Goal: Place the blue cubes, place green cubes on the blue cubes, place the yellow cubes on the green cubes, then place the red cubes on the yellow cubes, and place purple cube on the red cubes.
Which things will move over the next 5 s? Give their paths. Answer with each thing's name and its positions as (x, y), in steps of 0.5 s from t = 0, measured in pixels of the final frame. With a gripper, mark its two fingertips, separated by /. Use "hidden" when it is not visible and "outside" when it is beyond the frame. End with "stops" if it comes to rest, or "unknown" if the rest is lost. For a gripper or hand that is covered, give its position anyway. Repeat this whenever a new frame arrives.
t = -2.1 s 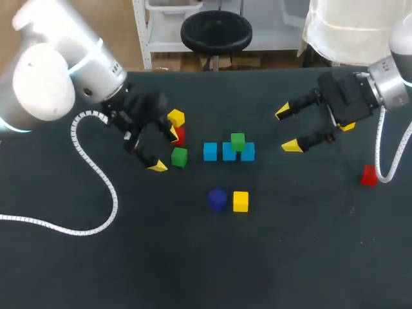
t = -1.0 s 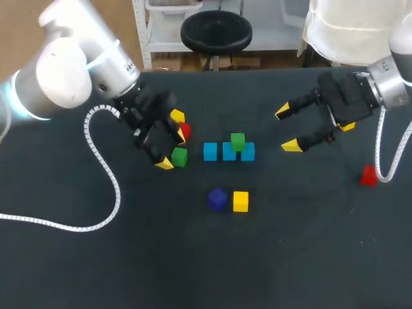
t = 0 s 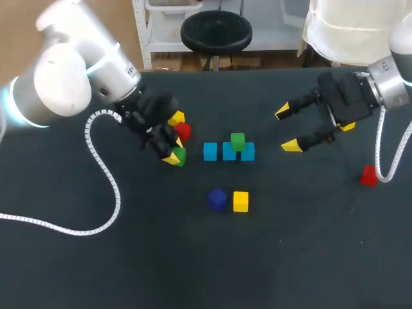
green cube: (178, 156) (179, 163) (180, 170) (180, 171) (180, 171) (180, 171) (182, 165) (185, 156) (194, 149) (205, 142) (214, 139)
robot's left gripper: (180, 153)/(176, 161) (180, 159)/(180, 168) (176, 161)/(179, 180) (175, 151)/(176, 181) (177, 152)/(177, 179) (178, 156)/(178, 178) (180, 161)/(179, 172) (182, 154)/(182, 164) (196, 136)/(196, 146) (211, 129)/(211, 139) (214, 133)/(214, 142)

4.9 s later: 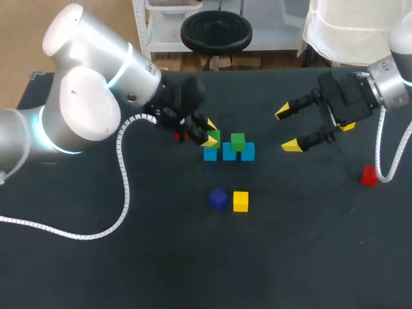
robot's left gripper: (213, 132)/(213, 142) (216, 134)/(216, 144) (217, 134)/(218, 144) (217, 134)/(218, 144) (218, 135)/(218, 144) (218, 136)/(219, 145) (219, 135)/(219, 145) (218, 130)/(219, 150) (213, 119)/(212, 150) (188, 116)/(187, 148) (181, 117)/(178, 150)

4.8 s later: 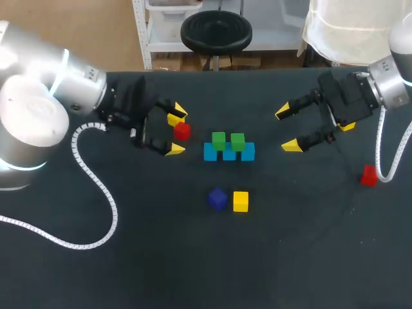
robot's right gripper: (284, 147)/(278, 117) (284, 147)/(278, 117) (284, 147)/(278, 117) (284, 147)/(278, 117) (284, 147)/(278, 117) (285, 147)/(279, 117) (301, 170)/(294, 138) (300, 210)/(292, 171) (279, 232)/(271, 193) (266, 232)/(258, 194) (255, 227)/(247, 191)

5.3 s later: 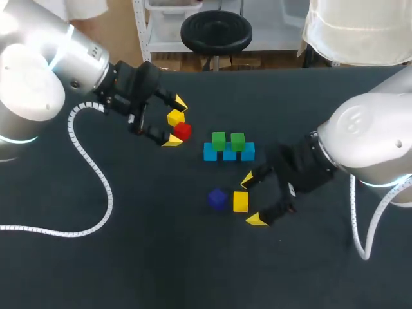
yellow cube: (241, 201) (241, 201) (240, 203) (240, 203) (240, 203) (241, 204) (245, 181) (250, 158) (248, 148) (244, 141) (240, 135)
robot's right gripper: (250, 221)/(245, 188) (248, 223)/(245, 189) (246, 217)/(244, 192) (246, 221)/(242, 188) (244, 217)/(241, 190) (244, 209)/(243, 198) (258, 190)/(256, 177) (256, 165)/(254, 152) (249, 147)/(246, 134) (250, 146)/(247, 133) (243, 140)/(240, 128)

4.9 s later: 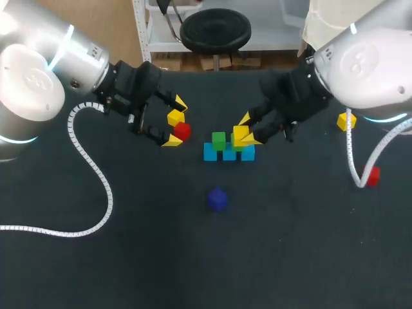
yellow cube: (241, 136) (234, 134) (231, 136) (230, 133) stops
robot's right gripper: (244, 141)/(242, 129) (237, 138)/(235, 127) (234, 140)/(232, 129) (233, 137)/(232, 127) (233, 138)/(232, 128) (232, 137)/(231, 127) (231, 136)/(230, 127) (231, 136)/(230, 126) (231, 137)/(230, 125) (233, 141)/(230, 111) (249, 137)/(243, 106)

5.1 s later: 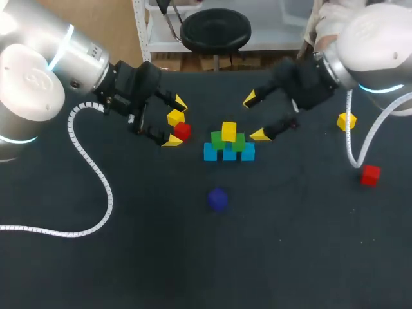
robot's right gripper: (253, 136)/(247, 106) (266, 134)/(263, 109) (257, 132)/(257, 129) (245, 129)/(245, 129) (241, 129)/(241, 129) stops

